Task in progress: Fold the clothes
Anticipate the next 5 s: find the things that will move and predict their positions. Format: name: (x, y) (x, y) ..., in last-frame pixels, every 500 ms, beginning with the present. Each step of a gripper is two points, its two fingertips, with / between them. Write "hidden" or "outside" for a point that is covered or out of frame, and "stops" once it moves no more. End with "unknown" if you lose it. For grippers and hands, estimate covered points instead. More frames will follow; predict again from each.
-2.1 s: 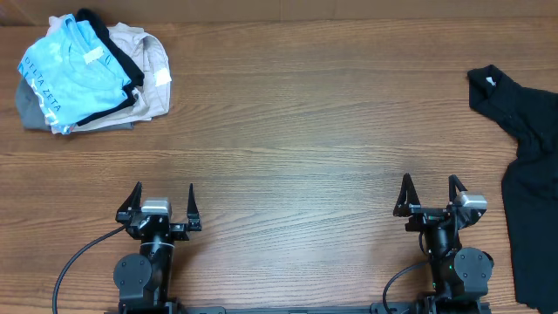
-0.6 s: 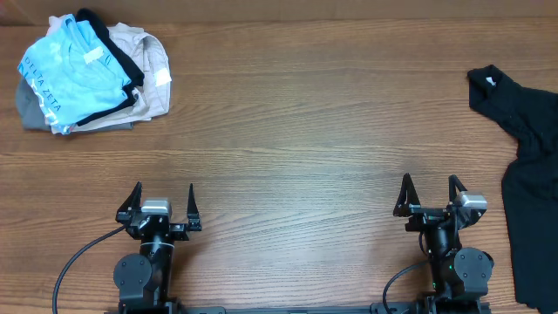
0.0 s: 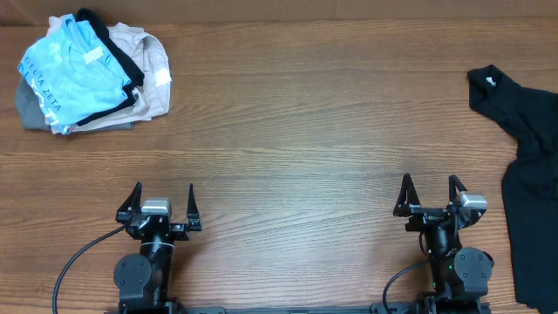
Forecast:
black shirt: (534, 181) (534, 181) (534, 181) (534, 181) (534, 181) (534, 181) (534, 181) (534, 181) (476, 166) (411, 149) (345, 131)
robot's right gripper: (405, 176)/(449, 177) (386, 183)/(417, 178) (380, 201)/(408, 172) (434, 100)/(481, 103) (472, 64)/(515, 88) (490, 83)/(532, 103) (492, 93)/(530, 112) (484, 106)/(509, 119) (482, 107)/(485, 109) (398, 95)/(400, 95) (261, 136)/(262, 136)

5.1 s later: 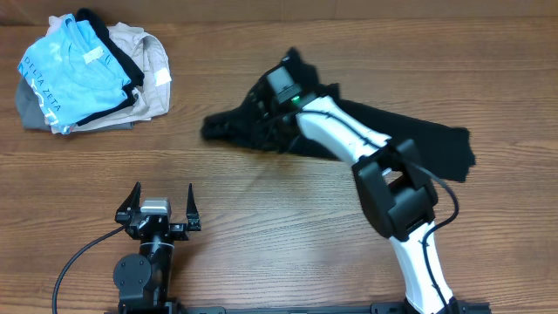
black shirt: (336, 129) (325, 132) (316, 133) stops
robot's right gripper: (253, 142)/(254, 142) (225, 131)/(256, 128) (312, 47)/(350, 52) (311, 73)/(335, 76) (294, 89)/(318, 91) (295, 93)/(318, 95) (285, 99)/(309, 100) (295, 103)/(305, 103) (302, 105)/(302, 105) (305, 86)/(310, 87) (298, 72)/(326, 72)

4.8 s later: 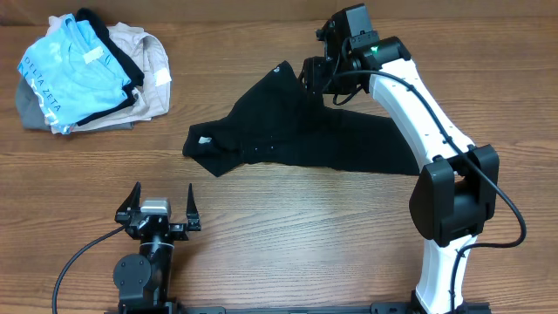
black shirt: (318, 133) (318, 133) (318, 133) (318, 133) (318, 133) (318, 134) (316, 136) (316, 144) (314, 157) stops
robot's right gripper: (300, 83)/(321, 84) (300, 85)/(329, 87) (307, 90)/(331, 95) (306, 95)/(310, 96) (310, 96)/(314, 97) (296, 146)/(296, 146) (296, 182)/(296, 182) (293, 205)/(303, 204) (302, 177)/(350, 179) (426, 105)/(474, 136) (466, 104)/(507, 134)

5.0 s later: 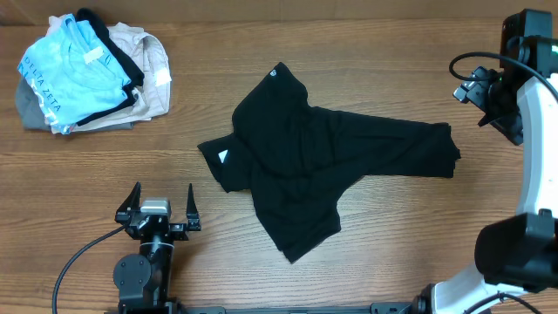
robot's left gripper: (141, 184)/(189, 184) (141, 184)/(189, 184) (184, 175)/(227, 198) (192, 168)/(235, 204) (216, 165)/(246, 202) (255, 188)/(292, 218) (249, 211)/(294, 207) (260, 244)/(303, 231) (263, 251)/(303, 235) (267, 257)/(306, 241) (267, 257)/(307, 243)
robot's right gripper: (466, 104)/(507, 134) (465, 103)/(504, 134) (465, 103)/(504, 134) (464, 103)/(503, 134) (463, 102)/(502, 133) (463, 100)/(502, 131) (465, 93)/(503, 124) (482, 100)/(517, 133) (485, 104)/(517, 139) (485, 104)/(517, 138) (480, 103)/(511, 137)

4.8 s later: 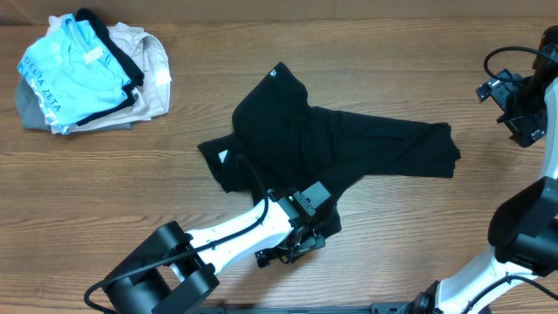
robot's left gripper: (268, 257)/(308, 243) (270, 256)/(303, 244) (273, 255)/(299, 245) (281, 252)/(296, 246) (281, 252)/(296, 246) (280, 253)/(296, 246) (280, 253)/(296, 246) (280, 253)/(296, 246) (280, 253)/(296, 246) (281, 253)/(296, 246) (289, 249)/(290, 248)
robot's right gripper: (481, 103)/(512, 137) (470, 103)/(501, 136) (446, 113)/(474, 140) (437, 118)/(463, 142) (435, 118)/(459, 140) (429, 121)/(452, 142) (435, 125)/(453, 141) (440, 131)/(452, 142) (444, 129)/(453, 138) (441, 131)/(452, 141) (441, 133)/(444, 136)

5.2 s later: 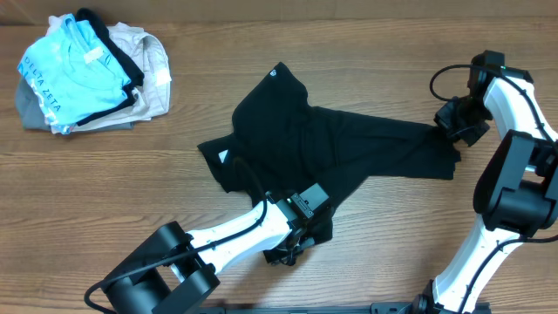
black shirt: (314, 157) (315, 158) (336, 180) (358, 201) (349, 167) (332, 118) (316, 65) (305, 92) (301, 112) (312, 126) (314, 136)
robot's left gripper: (286, 251)/(287, 251) (268, 247)/(268, 247) (243, 228)/(244, 228) (213, 194)/(214, 194) (133, 155)/(134, 155) (208, 30)/(208, 30) outside (175, 63)/(176, 63) (209, 132)/(209, 132) (223, 191)/(224, 191) (216, 221)/(217, 221)
robot's right gripper: (444, 138)/(444, 138) (457, 132)/(457, 132) (489, 129)/(489, 130) (518, 165)/(518, 165) (526, 145)/(526, 145) (493, 50)/(493, 50) outside (448, 60)/(449, 62) (412, 130)/(412, 130) (455, 142)/(455, 142) (462, 156)/(462, 156)

